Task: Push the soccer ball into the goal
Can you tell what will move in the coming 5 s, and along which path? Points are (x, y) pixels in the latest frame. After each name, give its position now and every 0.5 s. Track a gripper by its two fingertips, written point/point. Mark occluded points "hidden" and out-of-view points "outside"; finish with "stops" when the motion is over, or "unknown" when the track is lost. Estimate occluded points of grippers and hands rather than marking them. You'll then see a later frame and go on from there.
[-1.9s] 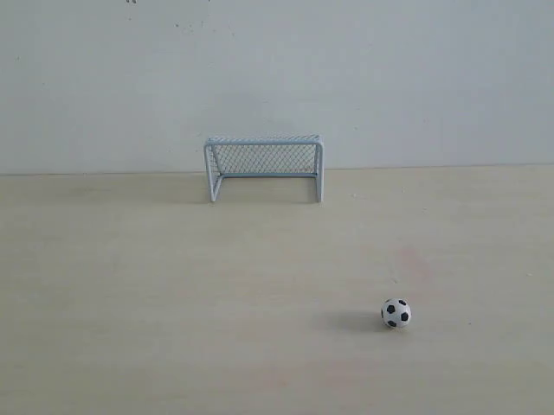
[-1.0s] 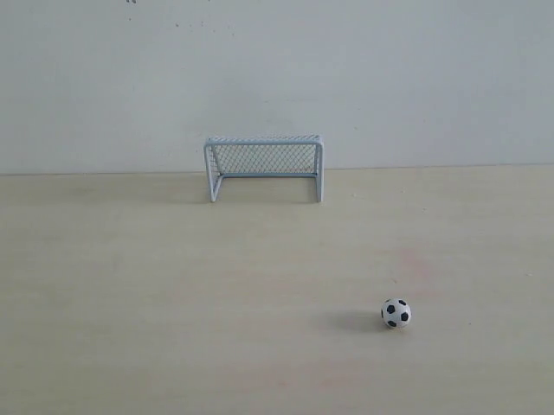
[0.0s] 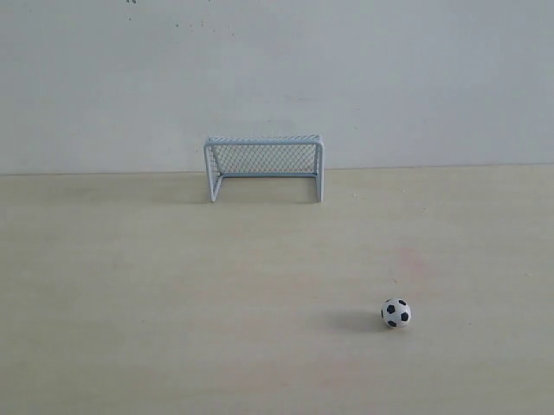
robot's right gripper: outside outside (519, 292)/(519, 291) (519, 292)/(519, 291) (516, 290)/(516, 289) (510, 264)/(510, 264) (496, 267)/(497, 266) (523, 233)/(523, 233) (470, 257)/(470, 257) (473, 294)/(473, 294) (432, 306)/(432, 306)

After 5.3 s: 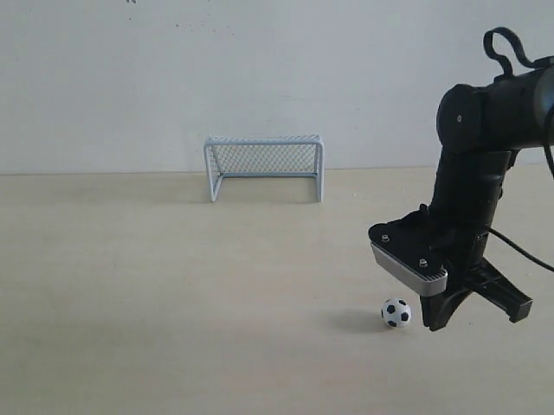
black and white soccer ball: (396, 313) (383, 298) (354, 265) (244, 182) (248, 185) (256, 186) (269, 185) (275, 184) (274, 183) (261, 184) (248, 183)
robot's right gripper: (434, 327)/(434, 327) (427, 340)/(427, 340) (374, 281)/(374, 281) (404, 289)/(404, 289) (482, 253)/(482, 252) outside (547, 322)/(548, 322) (495, 236)/(495, 236) (493, 226)/(493, 226) outside outside

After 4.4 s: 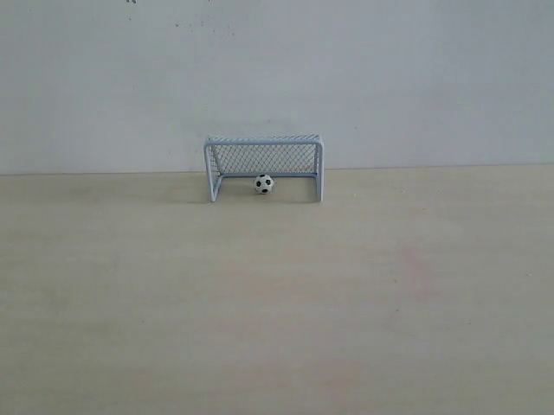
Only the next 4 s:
black and white soccer ball: (264, 184) (250, 183) (237, 183) (225, 182) stops

